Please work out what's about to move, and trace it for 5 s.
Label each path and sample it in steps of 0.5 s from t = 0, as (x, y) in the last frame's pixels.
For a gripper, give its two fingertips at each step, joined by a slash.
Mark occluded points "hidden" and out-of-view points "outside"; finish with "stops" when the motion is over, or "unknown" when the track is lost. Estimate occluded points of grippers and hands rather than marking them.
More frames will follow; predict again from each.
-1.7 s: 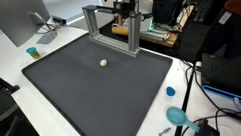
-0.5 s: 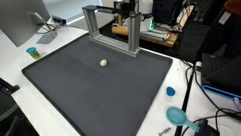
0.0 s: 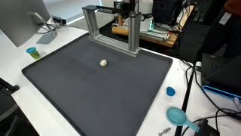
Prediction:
gripper: outside outside outside outside outside (113, 3)/(125, 5) (114, 5)/(126, 8) (115, 7)/(124, 9) (114, 6)/(123, 8) stops

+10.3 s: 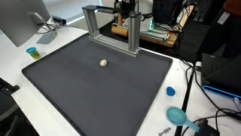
wooden roller with black mount: (120, 22) (111, 20) (106, 29) (105, 39) (103, 44) (101, 49) (102, 53) (102, 55) (101, 56) (101, 56) (96, 56)
gripper: (117, 5)/(122, 6) outside (99, 6)/(105, 8) (101, 17)/(107, 20) (99, 26)/(103, 29) (97, 35)/(101, 38) (96, 39)/(100, 42) (96, 41)/(100, 44) (96, 41)/(100, 45) (95, 42)/(99, 45) (92, 44)/(96, 47)

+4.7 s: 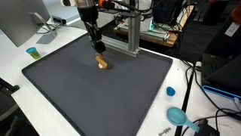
wooden roller with black mount: (101, 56) (94, 55) (88, 54) (93, 55) (98, 55) (102, 56) (106, 53) (103, 45) (99, 36) (101, 46) (101, 51)
gripper: (95, 42)/(98, 46) (91, 45)/(94, 48) (83, 36)/(87, 39) (92, 42)/(97, 45) (93, 43)/(98, 47) (97, 41)/(102, 44) (100, 41)/(105, 44) (94, 23)/(98, 25) (93, 15)/(94, 17) (98, 26)/(95, 30) (96, 35)/(91, 40)

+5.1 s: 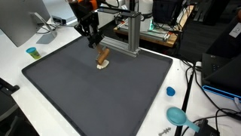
wooden roller with black mount: (101, 52) (100, 55) (100, 57) (101, 58) (100, 58) (96, 57) (91, 56) (88, 54) (87, 52) (99, 57) (106, 56)
gripper: (96, 35)/(92, 40) (95, 39)/(90, 44) (98, 41)/(93, 45) (100, 43)/(95, 47) (98, 43)/(92, 46) (97, 42)/(91, 46) (94, 42)/(88, 46) (89, 41)/(84, 45) (86, 36)/(82, 40) (97, 41)/(97, 45) (101, 41)/(102, 45)

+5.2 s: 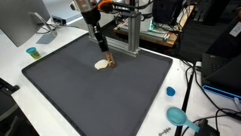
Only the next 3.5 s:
wooden roller with black mount: (108, 55) (95, 44) (94, 26) (103, 25) (109, 21) (115, 18) (119, 19) (120, 21)
gripper: (102, 41)/(103, 45) (89, 23)/(88, 25) (91, 4)/(94, 6) (103, 5)/(107, 6) outside/(111, 0) outside (116, 0)/(122, 1) (117, 3)/(123, 4)

